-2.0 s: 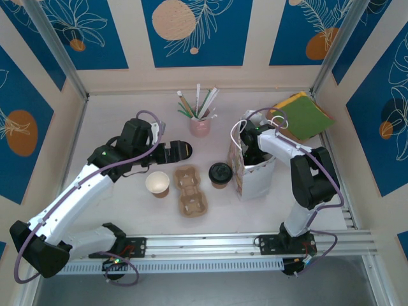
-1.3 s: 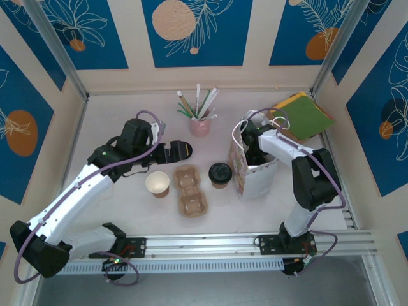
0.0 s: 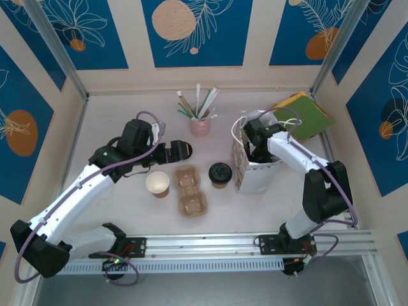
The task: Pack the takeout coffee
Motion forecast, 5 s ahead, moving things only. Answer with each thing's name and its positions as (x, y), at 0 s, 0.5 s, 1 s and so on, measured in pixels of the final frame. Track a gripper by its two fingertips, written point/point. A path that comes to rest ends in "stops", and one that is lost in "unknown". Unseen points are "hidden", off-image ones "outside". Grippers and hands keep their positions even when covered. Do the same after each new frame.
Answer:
robot's right gripper: (245, 174)/(261, 174) (246, 173)/(263, 173) (247, 172)/(264, 172) (247, 168)/(265, 169) (248, 163)/(266, 164) (249, 158)/(267, 159) (251, 155)/(268, 156) (254, 151)/(271, 153) (257, 151)/(270, 153) (258, 150)/(270, 152) (260, 142)/(272, 143)

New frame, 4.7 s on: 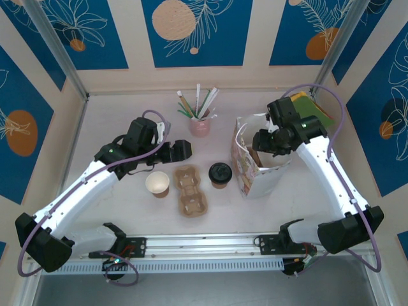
robot's left gripper: (170, 154)/(190, 151) (166, 148)/(187, 144) (152, 145)/(176, 141) (134, 158)/(159, 153) (133, 165)/(157, 160) (140, 166)/(163, 161) (142, 166)/(165, 161) stops
robot's right gripper: (259, 146)/(271, 147) (262, 138)/(274, 140) (232, 132)/(245, 130) (194, 151)/(206, 146) (200, 168)/(214, 164) (206, 169)/(223, 166) (213, 169)/(233, 167) (213, 170)/(233, 168) (212, 173)/(232, 170) stops

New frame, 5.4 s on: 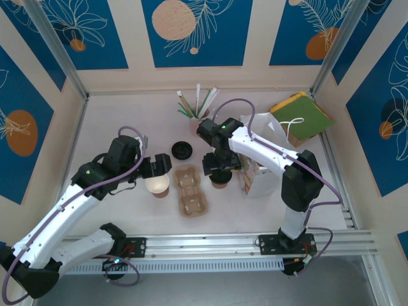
coffee cup with black lid: (220, 175) (220, 175) (220, 175) (220, 175) (220, 175) (220, 175) (219, 176) (219, 176) (219, 176) (217, 172) (215, 166)
robot's right gripper: (212, 173)/(231, 170) (213, 173)/(233, 169) (213, 174)/(232, 171) (213, 175)/(232, 171) (214, 175)/(231, 171) (215, 175)/(230, 171) (214, 175)/(229, 172) (214, 175)/(229, 172) (214, 175)/(229, 172) (212, 173)/(228, 170) (210, 166)/(226, 162)

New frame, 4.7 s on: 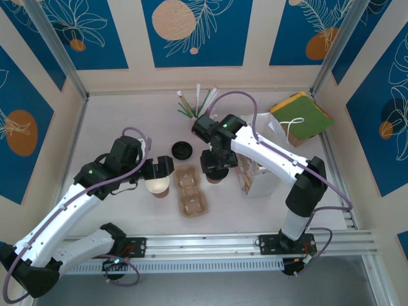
coffee cup with black lid: (216, 170) (214, 163) (229, 161) (245, 158) (257, 154) (266, 148) (270, 146) (266, 147) (265, 150) (263, 154) (261, 157)
robot's left gripper: (149, 168)/(171, 164) (146, 160)/(168, 157) (148, 149)/(171, 148) (150, 147)/(173, 145) (152, 145)/(175, 143) (153, 145)/(176, 143) (159, 145)/(181, 143) (163, 145)/(184, 145) (166, 146)/(187, 147) (167, 148)/(188, 149) (168, 149)/(188, 151)
robot's right gripper: (211, 170)/(226, 166) (210, 164)/(227, 160) (221, 164)/(239, 160) (242, 164)/(260, 162) (259, 154)/(278, 155) (267, 149)/(285, 151) (271, 145)/(290, 148) (261, 145)/(279, 146) (257, 150)/(274, 151) (257, 155)/(274, 155) (256, 160)/(273, 159)

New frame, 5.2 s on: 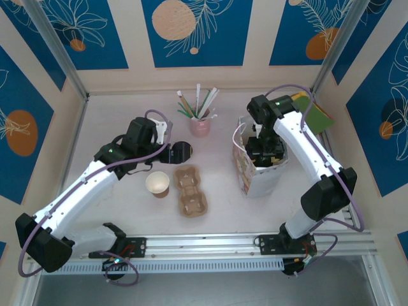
robot's right gripper: (254, 162)/(271, 160) (253, 164)/(269, 162) (252, 165)/(267, 164) (251, 166)/(267, 164) (251, 166)/(267, 164) (252, 167)/(268, 166) (253, 169)/(269, 168) stops

